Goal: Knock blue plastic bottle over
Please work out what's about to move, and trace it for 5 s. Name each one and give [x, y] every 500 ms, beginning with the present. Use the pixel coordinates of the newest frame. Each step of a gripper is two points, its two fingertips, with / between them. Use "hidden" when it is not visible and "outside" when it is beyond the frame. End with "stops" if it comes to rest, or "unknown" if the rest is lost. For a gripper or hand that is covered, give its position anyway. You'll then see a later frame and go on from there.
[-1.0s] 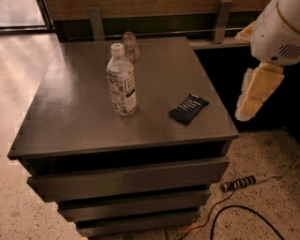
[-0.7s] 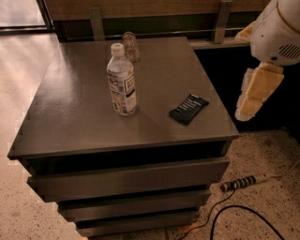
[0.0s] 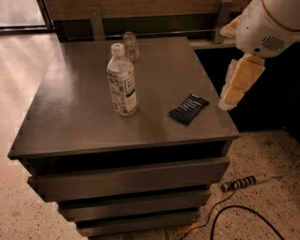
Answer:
plastic bottle with white cap and label: [122, 82] [122, 82] [122, 82] [122, 82] [122, 82] [122, 82] [121, 79] [131, 69] [142, 64] [142, 72] [142, 80]
robot gripper: [225, 106]/[221, 32] [192, 98]/[192, 31] [165, 93]/[169, 33] [146, 95]/[149, 39] [134, 100]/[136, 48] [122, 91]/[125, 59] [116, 84]/[120, 63] [125, 75]/[128, 52] [134, 71]/[136, 48] [135, 79]/[135, 57] [137, 88]/[135, 66]

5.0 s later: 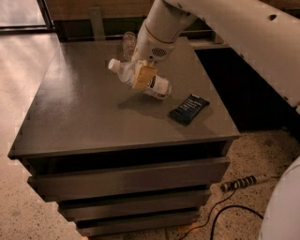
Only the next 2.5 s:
plastic bottle with white cap and label: [142, 80] [143, 85] [141, 88] [139, 90] stops
robot gripper: [137, 88]/[135, 66] [138, 94]/[136, 73] [141, 103]/[134, 66] [147, 109]/[135, 56] [158, 108]/[146, 52] [169, 107]/[157, 49]

